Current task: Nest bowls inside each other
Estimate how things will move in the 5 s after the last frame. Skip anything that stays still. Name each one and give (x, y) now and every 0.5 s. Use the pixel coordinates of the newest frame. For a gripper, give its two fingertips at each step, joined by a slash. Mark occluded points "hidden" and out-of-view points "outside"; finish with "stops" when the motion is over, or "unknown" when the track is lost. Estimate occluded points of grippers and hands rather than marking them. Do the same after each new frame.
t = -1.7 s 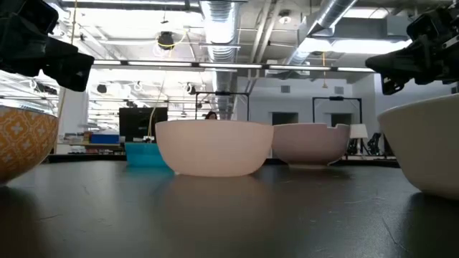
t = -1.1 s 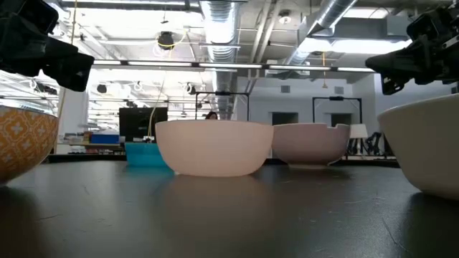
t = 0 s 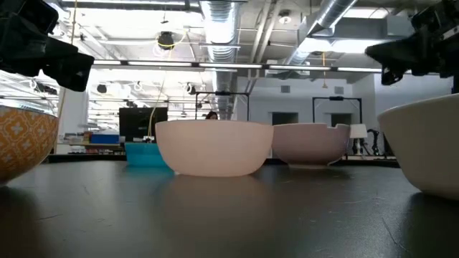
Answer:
translucent pale pink bowl: (214, 148) (214, 148) (214, 148) (214, 148) (214, 148) (217, 143) (227, 120) (259, 89) (293, 100) (304, 123) (308, 131)
right gripper: (365, 51)/(367, 53) (343, 39)/(345, 41) (294, 58)/(297, 60) (229, 98)/(231, 100) (206, 128)/(211, 130) (216, 141)/(219, 141) (228, 120)/(231, 120) (267, 92)/(270, 92) (309, 104)/(311, 104) (319, 125)/(322, 124) (317, 129)/(322, 128)

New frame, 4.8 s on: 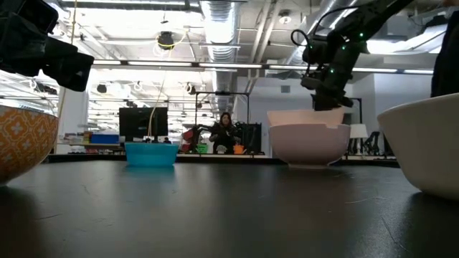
translucent pale pink bowl: (306, 129) (312, 134) (312, 136) (311, 137) (310, 139) stops
right gripper: (318, 129)/(321, 128) (316, 129)/(323, 128) (319, 117)/(324, 115) (327, 114)/(331, 112) (335, 126)/(340, 125) (333, 131)/(338, 129) (334, 130)/(339, 129) (337, 129)/(341, 128) (347, 125)/(350, 123) (373, 114)/(373, 110) (398, 103)/(396, 97)

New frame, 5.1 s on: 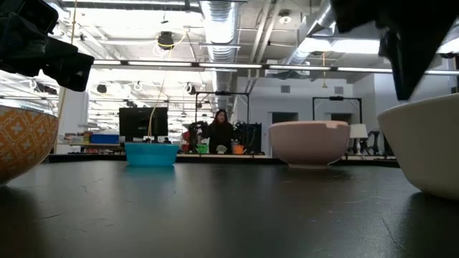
white bowl: (449, 146) (446, 145) (435, 145) (380, 129) (325, 113) (303, 116) (308, 128) (310, 134) stops
right gripper: (403, 100)/(400, 95) (402, 146)/(409, 140) (399, 145)/(404, 141) (367, 126)/(372, 124) (336, 108)/(339, 106) (323, 109)/(326, 107) (326, 117)/(333, 114) (329, 113)/(328, 110) (284, 88)/(277, 82) (191, 93)/(188, 87) outside

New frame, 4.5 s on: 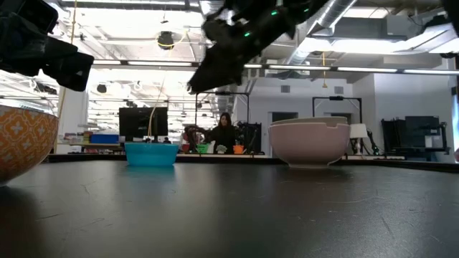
orange patterned bowl: (9, 145) (9, 145) (9, 145) (9, 145) (9, 145) (8, 145) (5, 145) (15, 139) (101, 99) (233, 62) (287, 89)
right gripper: (191, 93)/(188, 87) outside outside outside outside outside (19, 128)/(6, 110) (3, 159)/(2, 137) (105, 112)/(105, 102) (243, 62)/(243, 57) (288, 88)/(289, 85)

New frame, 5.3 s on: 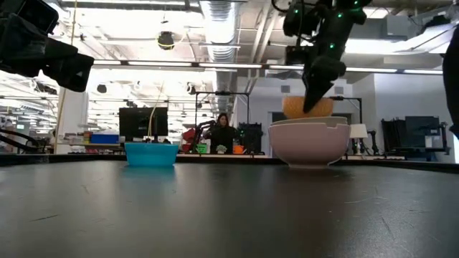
orange patterned bowl: (308, 113) (305, 130) hidden hidden hidden hidden hidden hidden hidden hidden hidden
small turquoise bowl: (151, 154) (151, 154) (151, 154) (151, 154) (151, 154) (151, 154) (151, 154) (154, 154) (174, 108) (258, 78) (297, 92)
right gripper: (305, 113)/(307, 110) (305, 130)/(308, 128) (308, 135)/(313, 132) (277, 116)/(279, 112) (229, 91)/(226, 85) (156, 120)/(153, 117) (131, 154)/(135, 148) (139, 163)/(142, 158) (164, 120)/(166, 116) (251, 84)/(253, 81) (287, 99)/(289, 96)

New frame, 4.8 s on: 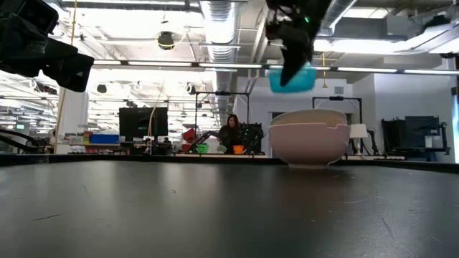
small turquoise bowl: (292, 80) (306, 110) (302, 110) (305, 117) (306, 125) hidden hidden hidden hidden hidden hidden
right gripper: (282, 86)/(284, 83) (295, 118)/(297, 115) (289, 118)/(292, 115) (290, 124)/(295, 121) (293, 125)/(301, 122) (301, 82)/(303, 78) (318, 82)/(315, 78) (336, 83)/(336, 82) (350, 85)/(353, 86) (351, 90)/(354, 91) (354, 101)/(356, 102)

